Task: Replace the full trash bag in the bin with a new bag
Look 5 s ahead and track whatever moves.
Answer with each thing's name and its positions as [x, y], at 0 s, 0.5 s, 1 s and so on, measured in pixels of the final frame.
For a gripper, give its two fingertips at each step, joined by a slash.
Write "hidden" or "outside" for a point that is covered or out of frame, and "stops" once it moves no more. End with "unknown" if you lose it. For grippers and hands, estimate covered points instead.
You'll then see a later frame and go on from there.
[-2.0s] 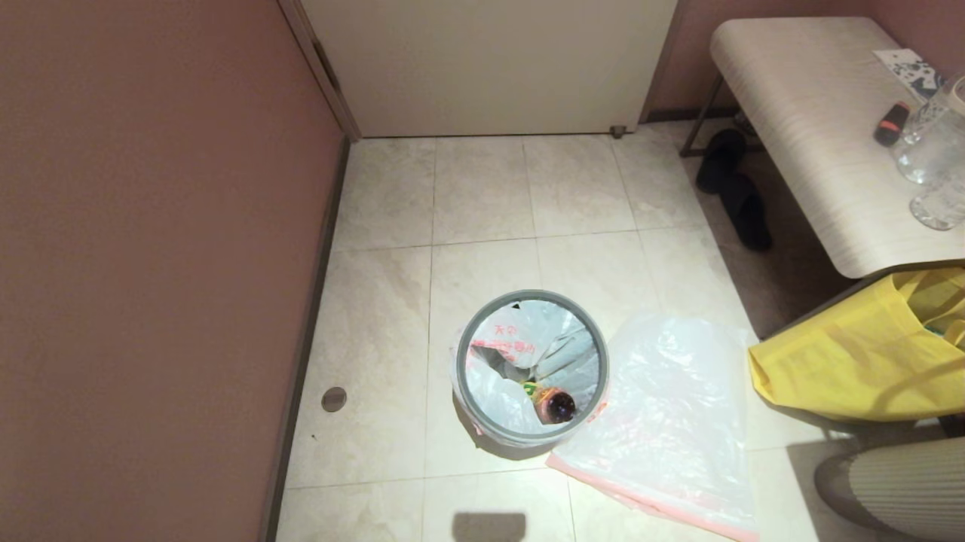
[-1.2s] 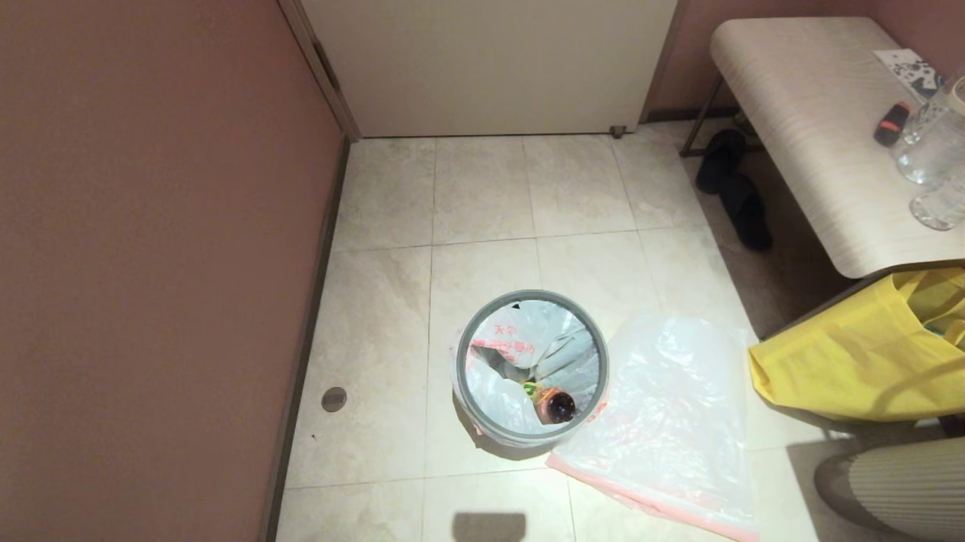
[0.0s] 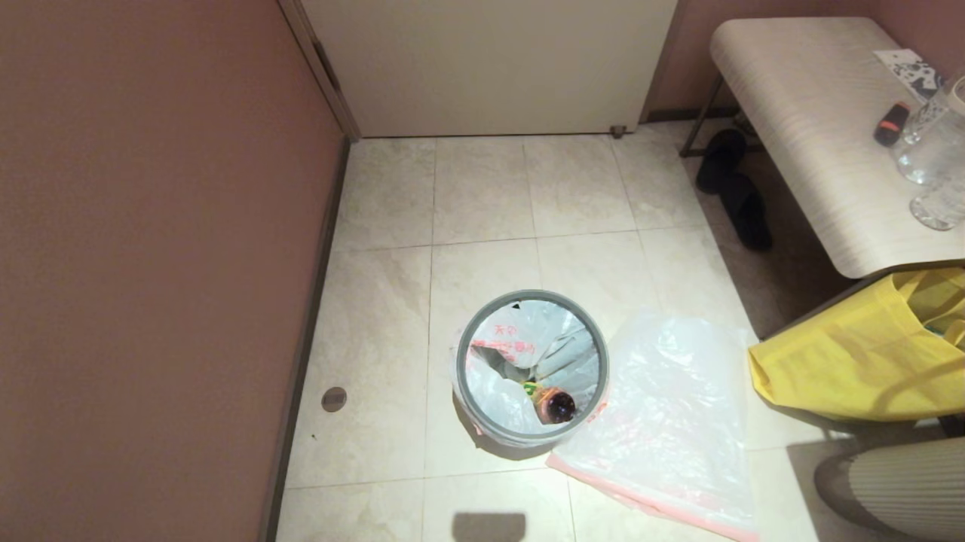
grey bin rim ring: [532, 367] [532, 367] [532, 367] [532, 367] [532, 367] [532, 368] [523, 372] [520, 371] [492, 364] [428, 347] [365, 330]
black round trash bin: [531, 372] [531, 372] [531, 372] [531, 372] [531, 372] [530, 372] [523, 376] [517, 379] [506, 382] [489, 387] [473, 392]
white trash bag with red print: [529, 372] [529, 372] [529, 372] [529, 372] [529, 372] [529, 372] [522, 376] [515, 378] [505, 380] [489, 385] [472, 389]
drink bottle with yellow label: [550, 402] [550, 402] [550, 402] [550, 402] [550, 402] [549, 402] [534, 410] [526, 414] [513, 416] [488, 417] [463, 418]
robot's left gripper: outside [108, 468]/[109, 468] [305, 403]/[306, 403] [394, 404]/[407, 404] [412, 386]/[456, 383] [434, 379]/[461, 378] [448, 371]/[450, 371] [443, 368]/[445, 368] [439, 364]/[442, 364] [426, 360]/[428, 360] [305, 353]/[308, 352]

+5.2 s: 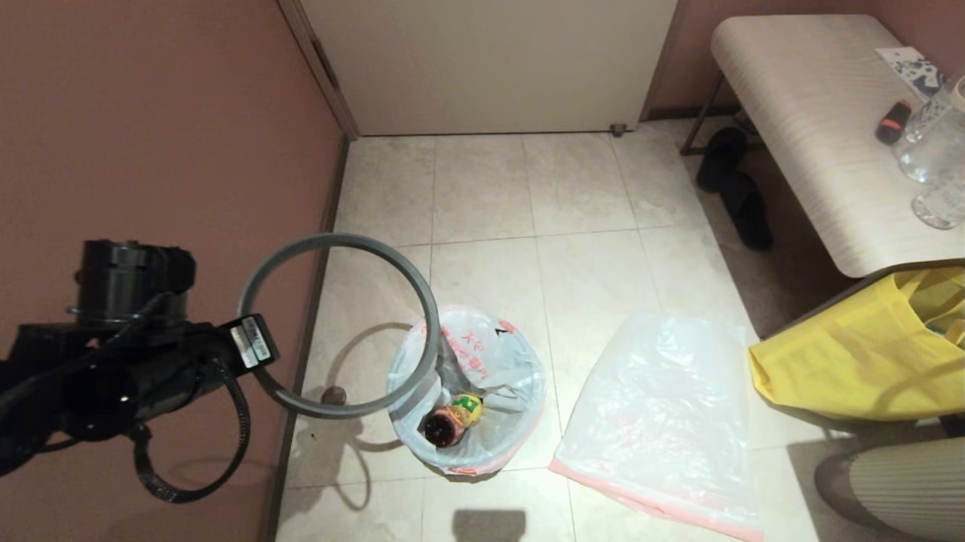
grey bin rim ring: [339, 324] [269, 351] [268, 397] [311, 421] [343, 391] [374, 381] [391, 397] [383, 410] [371, 415] stops
black round trash bin: [466, 394] [466, 394] [466, 394] [466, 394] [466, 394] [474, 395] [497, 398] [519, 400] stops
white trash bag with red print: [466, 391] [466, 391] [466, 391] [466, 391] [466, 391] [474, 392] [497, 395] [519, 397] stops
drink bottle with yellow label: [452, 419] [452, 419] [452, 419] [452, 419] [452, 419] [460, 420] [485, 424] [510, 429] stops
robot's left gripper: [248, 347]/[251, 346] [162, 382]/[166, 381] [172, 419]/[176, 417] [251, 432]/[254, 431] [302, 388]/[305, 388] [316, 394]/[318, 394] [344, 402]/[346, 402] [311, 415]/[313, 415] [295, 410]/[319, 411] [286, 421]/[321, 422] [316, 404]/[317, 404]

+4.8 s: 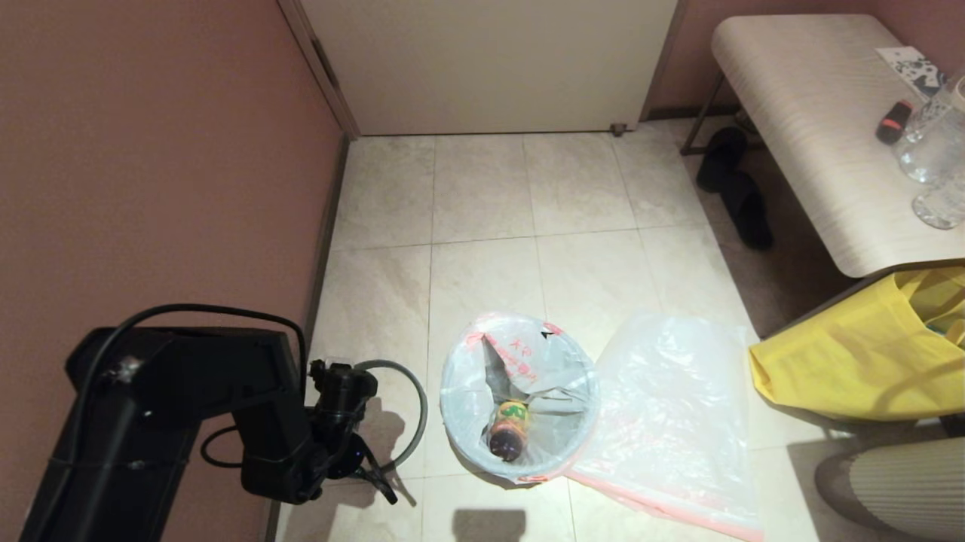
black round trash bin: [520, 400] [520, 400] [520, 400] [520, 400] [520, 400] [524, 402] [532, 405] [541, 409] [541, 408] [528, 409] [498, 405]
white trash bag with red print: [520, 397] [520, 397] [520, 397] [520, 397] [520, 397] [524, 399] [532, 403] [541, 407] [541, 408] [528, 409] [496, 404]
drink bottle with yellow label: [510, 429] [510, 429] [510, 429] [510, 429] [510, 429] [513, 431] [521, 435] [532, 440] [530, 441] [516, 441] [499, 435]
robot's left gripper: [307, 413]/[313, 413] [318, 406]/[320, 406] [333, 436]/[335, 436] [350, 411]/[351, 411] [385, 396]/[395, 395] [393, 383]/[429, 375] [415, 402]/[456, 392] [424, 403]/[469, 402] [415, 401]/[462, 407] [392, 398]/[441, 407] [371, 409]/[419, 417]

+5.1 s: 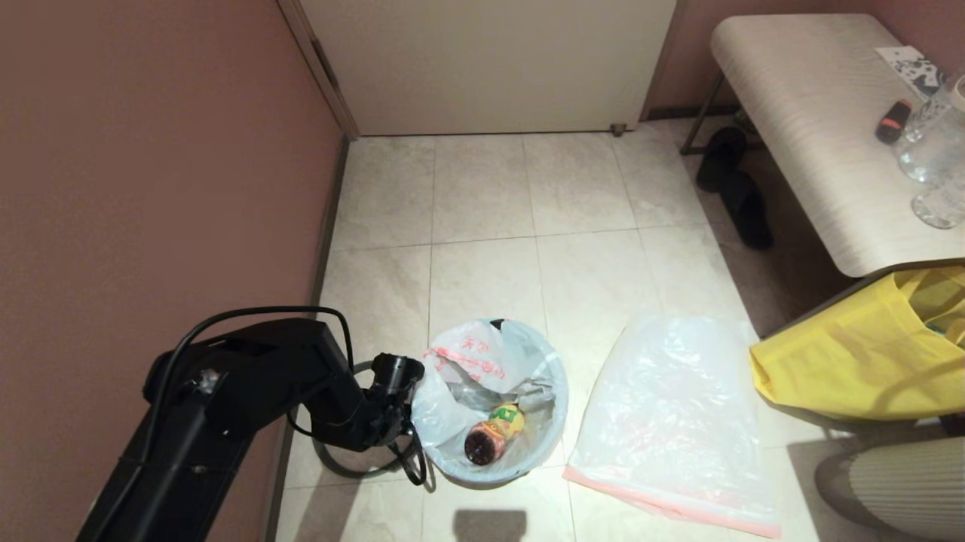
black round trash bin: [488, 403] [498, 404] [512, 405] [511, 405] [510, 405] [510, 405] [515, 406] [522, 409] [509, 408] [501, 406] [501, 406]
white trash bag with red print: [487, 402] [497, 403] [510, 405] [504, 404] [505, 405] [509, 406] [514, 409] [520, 412] [504, 409] [493, 406] [493, 406]
robot's left gripper: [375, 411]/[413, 417] [402, 407]/[403, 407] [400, 403]/[401, 403] [383, 401]/[384, 401] [404, 399]/[405, 399] [451, 405]/[452, 405] [462, 396]/[463, 396] [475, 384]/[476, 384] [456, 384]/[457, 384] [429, 393]/[429, 393] [382, 416]/[385, 413]

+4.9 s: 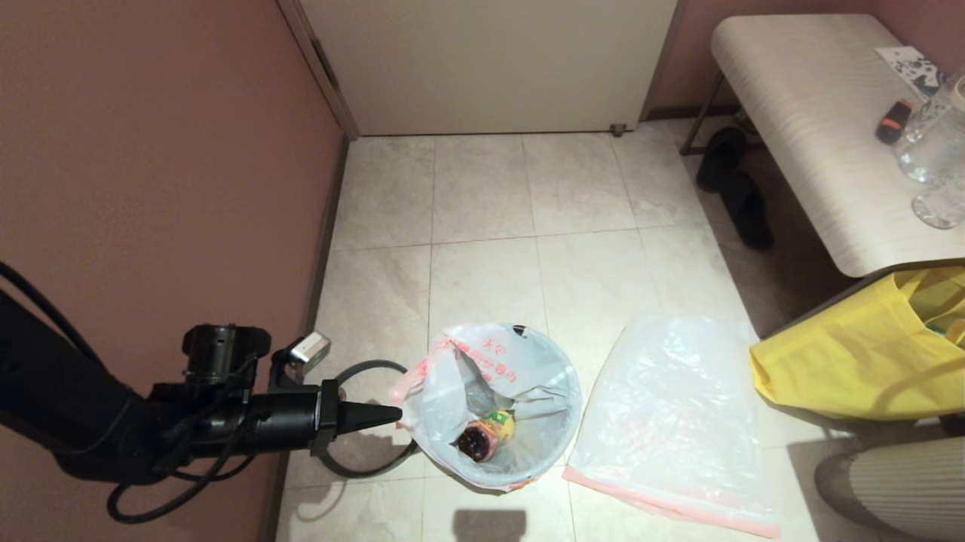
black round trash bin: [501, 406] [501, 406] [501, 406] [499, 406] [494, 406] [489, 405] [492, 412] [492, 426] [483, 439] [477, 444] [477, 444]
white trash bag with red print: [493, 406] [493, 406] [493, 406] [492, 406] [487, 406] [482, 405] [484, 412] [485, 426] [477, 440] [473, 447] [475, 448]
drink bottle with yellow label: [485, 435] [485, 435] [485, 435] [485, 436] [482, 438] [479, 440] [480, 448] [485, 461] [488, 471] stops
beige door: [492, 66] [497, 71] [505, 83] [510, 95] [508, 104] [506, 113] [499, 120] [495, 122] [500, 119] [505, 115] [508, 113]
robot's left gripper: [395, 413]/[396, 412] [362, 421]/[383, 406] [364, 415]/[398, 396] [400, 401]/[437, 385] [419, 399]/[437, 393] [421, 406]/[425, 405] [414, 410]/[418, 409] [412, 431]/[417, 430] [404, 441]/[429, 436] [386, 461]/[428, 453] [401, 461]/[409, 460]

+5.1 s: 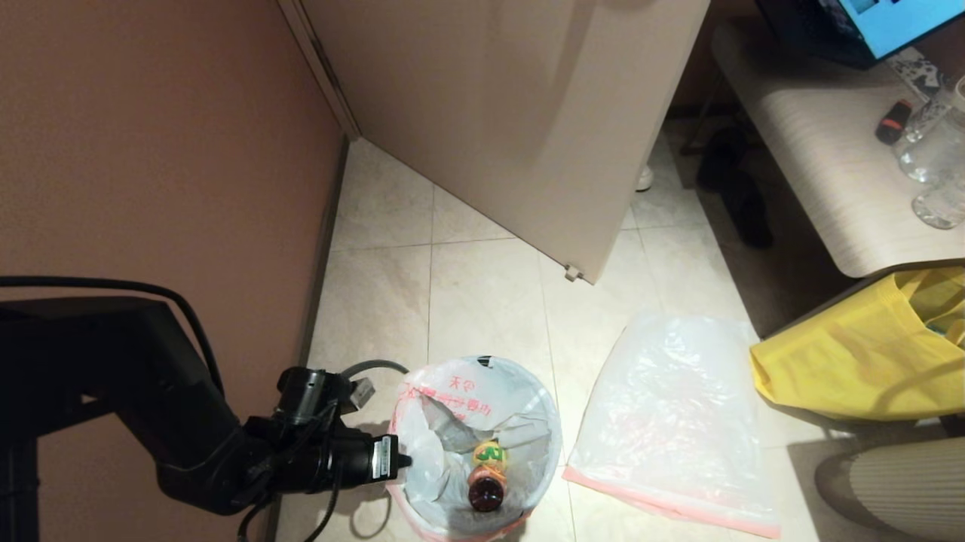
black round trash bin: [477, 444] [477, 444] [477, 444] [477, 444] [477, 444] [476, 444] [470, 439] [457, 428] stops
white trash bag with red print: [475, 449] [475, 449] [473, 447] [475, 442] [474, 433] [470, 418] [450, 396] [410, 349] [354, 287] [289, 226] [253, 173]
drink bottle with yellow label: [488, 474] [488, 474] [485, 474] [484, 474] [482, 469] [479, 461] [470, 437] [459, 395] [443, 368] [412, 332] [354, 286]
black laptop: [853, 18] [854, 28] [858, 39] stops
robot's left gripper: [405, 461]/[406, 461] [405, 461]/[406, 461] [412, 432]/[412, 431] [423, 409]/[423, 409] [416, 402]/[416, 402] [404, 381]/[404, 381] [381, 332]/[381, 331] [337, 246]/[336, 245] [218, 30]/[216, 27] outside outside

